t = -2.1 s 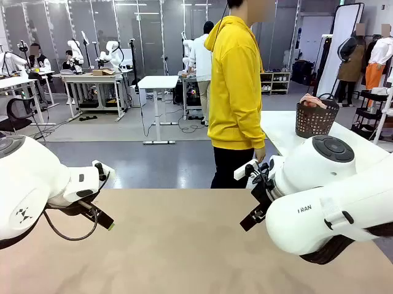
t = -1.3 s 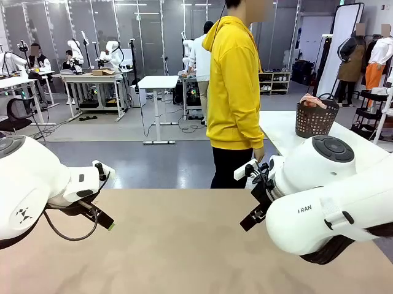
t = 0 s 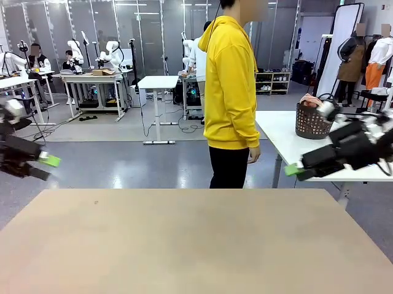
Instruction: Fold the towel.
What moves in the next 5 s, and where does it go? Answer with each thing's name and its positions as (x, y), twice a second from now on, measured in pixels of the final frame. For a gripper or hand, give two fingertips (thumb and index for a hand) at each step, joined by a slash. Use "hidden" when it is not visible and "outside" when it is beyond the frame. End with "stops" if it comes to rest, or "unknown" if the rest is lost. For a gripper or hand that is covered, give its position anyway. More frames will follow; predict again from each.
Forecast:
black perforated basket: (316, 118) (316, 118) (316, 118) (316, 118) (316, 118) (316, 118) (311, 119) (303, 120) (295, 121) (273, 128) (249, 135)
pink towel: (314, 113) (314, 113) (314, 113) (314, 113) (314, 113) (314, 113) (309, 114) (302, 115) (294, 116) (270, 122) (246, 129)
hand on the left: (258, 158)/(250, 162) (259, 158)/(251, 162) (259, 158)/(251, 162) (262, 155)/(254, 159) (297, 120)/(296, 127) (318, 100)/(326, 107) (314, 100)/(319, 110) (304, 102)/(306, 114) (295, 104)/(294, 118) (262, 110)/(264, 124) (238, 115)/(238, 132)
hand on the right: outside outside outside outside outside outside outside outside (246, 140)/(243, 145) (248, 134)/(248, 140) (251, 113)/(257, 121)
robot's left gripper: (67, 168)/(56, 177) outside outside outside stops
robot's right gripper: (291, 178)/(279, 172) (365, 190)/(363, 173) outside outside stops

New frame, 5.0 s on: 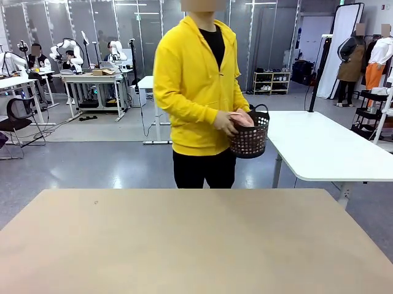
black perforated basket: (249, 135) (223, 140) (219, 148) (252, 165) (287, 179) (293, 185) (295, 187) stops
pink towel: (246, 129) (220, 133) (216, 138) (248, 153) (281, 169) (287, 181) (282, 158) (250, 122) (160, 146) (155, 220) (156, 214)
hand on the left: (238, 115)/(238, 132) (202, 117)/(203, 131) (199, 117)/(199, 131) (229, 130)/(229, 147) (265, 150)/(265, 167) (282, 170)/(285, 180) (271, 147)/(274, 160) (225, 102)/(224, 119) (143, 106)/(132, 114) (160, 189)/(147, 200) (161, 181)/(150, 186)
hand on the right: (251, 113)/(257, 121) (238, 112)/(241, 125) (238, 119)/(242, 128) (272, 134)/(278, 138) (309, 144)/(317, 148) (316, 150)/(324, 154) (319, 153)/(328, 157) (319, 153)/(328, 157) (321, 150)/(330, 151) (300, 137)/(311, 132) (194, 141)/(197, 148)

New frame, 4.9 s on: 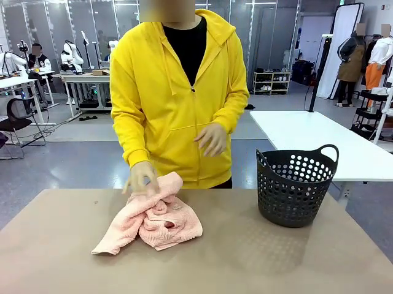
pink towel: (154, 217) (166, 202) (174, 183) (177, 176) (168, 165) (165, 175) (165, 178) (167, 175) (169, 173) stops
hand on the left: (156, 189)/(142, 194) (183, 146)/(181, 151) (165, 173)/(161, 180) (125, 134)/(136, 151) (90, 113)/(98, 129) (85, 129)/(95, 144) (86, 130)/(90, 147) (92, 127)/(91, 141) (97, 123)/(92, 135) (102, 120)/(93, 130) (100, 119)/(92, 128)
hand on the right: (195, 140)/(200, 147) (190, 142)/(185, 151) (196, 102)/(191, 108) (236, 127)/(230, 138) (232, 115)/(218, 127) (230, 128)/(220, 141) (232, 131)/(226, 143) (238, 127)/(233, 139) (243, 124)/(240, 134) (247, 121)/(246, 130) (246, 120)/(246, 130)
robot's left gripper: outside outside outside outside outside outside outside outside/(1, 122) outside (13, 110)/(28, 90) (57, 114)/(72, 91)
robot's right gripper: outside outside outside outside outside outside (372, 143)/(374, 142) (326, 122)/(326, 129) (328, 120)/(329, 127) (293, 96)/(303, 113) (245, 87)/(254, 105)

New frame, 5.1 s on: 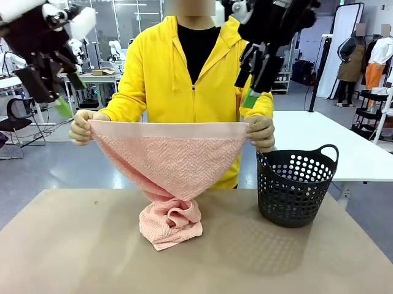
pink towel: (170, 170) (169, 169) (169, 167) (170, 167) (171, 168) (170, 169) (170, 170) (170, 170) (170, 170) (175, 164) (188, 151)
hand on the left: (100, 118)/(91, 128) (95, 117)/(89, 126) (91, 115)/(90, 124) (91, 114)/(90, 124) (91, 115)/(90, 124) (91, 118)/(90, 126) (91, 120)/(90, 127) (119, 155)/(116, 164) (147, 191)/(142, 200) (170, 168)/(164, 178) (193, 112)/(188, 123)
hand on the right: (246, 120)/(246, 130) (245, 119)/(245, 128) (246, 116)/(245, 125) (247, 113)/(247, 123) (246, 115)/(246, 124) (244, 116)/(247, 126) (243, 118)/(247, 129) (228, 142)/(227, 151) (214, 166)/(207, 174) (209, 150)/(200, 160) (209, 108)/(202, 121)
robot's left gripper: (65, 114)/(80, 91) (96, 119)/(109, 95) (108, 136)/(119, 115) (111, 147)/(121, 128) (117, 146)/(123, 134) (120, 142)/(121, 140) stops
robot's right gripper: (240, 88)/(247, 106) (232, 102)/(235, 119) (225, 118)/(227, 134) (222, 133)/(224, 149) (220, 136)/(221, 146) (220, 142)/(220, 144) stops

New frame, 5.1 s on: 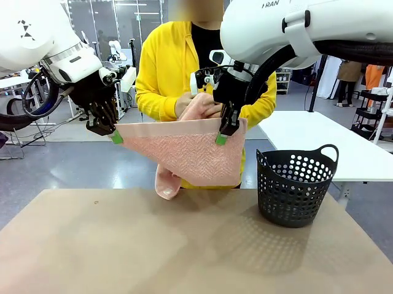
pink towel: (190, 149) (189, 150) (173, 161) (167, 167) (168, 167) (168, 168) (168, 164) (167, 158) (166, 162) (166, 165) (166, 168)
hand on the left: (198, 100)/(193, 111) (170, 165)/(167, 175) (190, 114)/(187, 124) (192, 99)/(188, 109) (182, 108)/(178, 117) (173, 117)/(167, 126) (127, 108)/(125, 119) (116, 84)/(121, 94) (110, 102)/(113, 110) (97, 110)/(92, 119) (92, 118)/(88, 126)
hand on the right: (209, 100)/(202, 113) (204, 102)/(206, 109) (202, 94)/(196, 103) (201, 96)/(192, 105) (201, 104)/(191, 112) (201, 111)/(190, 119) (206, 99)/(198, 110) (211, 84)/(203, 96) (224, 102)/(220, 110) (237, 110)/(239, 118) (241, 117)/(243, 125)

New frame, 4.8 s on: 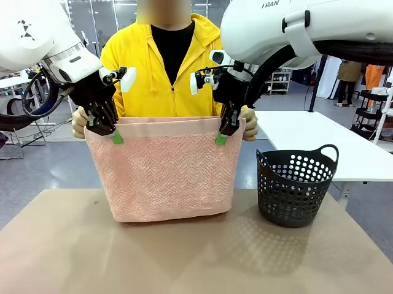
pink towel: (166, 168) (166, 169) (168, 170) (168, 170) (170, 166) (172, 164) (173, 164) (170, 162) stops
hand on the left: (93, 116)/(88, 123) (91, 121)/(88, 129) (95, 121)/(96, 131) (93, 121)/(95, 130) (100, 115)/(100, 126) (109, 110)/(103, 120) (109, 109)/(103, 119) (103, 108)/(99, 115) (99, 106)/(98, 113) stops
hand on the right: (240, 115)/(243, 124) (241, 119)/(243, 127) (239, 117)/(237, 129) (241, 116)/(239, 127) (244, 113)/(241, 125) (248, 109)/(244, 121) (249, 109)/(244, 123) (245, 107)/(242, 119) (242, 106)/(241, 117) stops
robot's left gripper: (121, 142)/(121, 141) (121, 142)/(121, 141) (121, 142)/(121, 141) (119, 145)/(122, 138) (112, 144)/(122, 123) (107, 123)/(116, 99) (108, 114)/(116, 90) (119, 131)/(127, 109) (126, 134)/(127, 130) (126, 132)/(126, 131) (126, 131)/(126, 130)
robot's right gripper: (220, 143)/(220, 143) (220, 143)/(220, 143) (220, 143)/(220, 143) (220, 141)/(220, 145) (221, 127)/(222, 144) (225, 105)/(228, 126) (229, 97)/(232, 119) (224, 112)/(226, 131) (220, 133)/(221, 137) (221, 133)/(221, 134) (221, 131)/(221, 132)

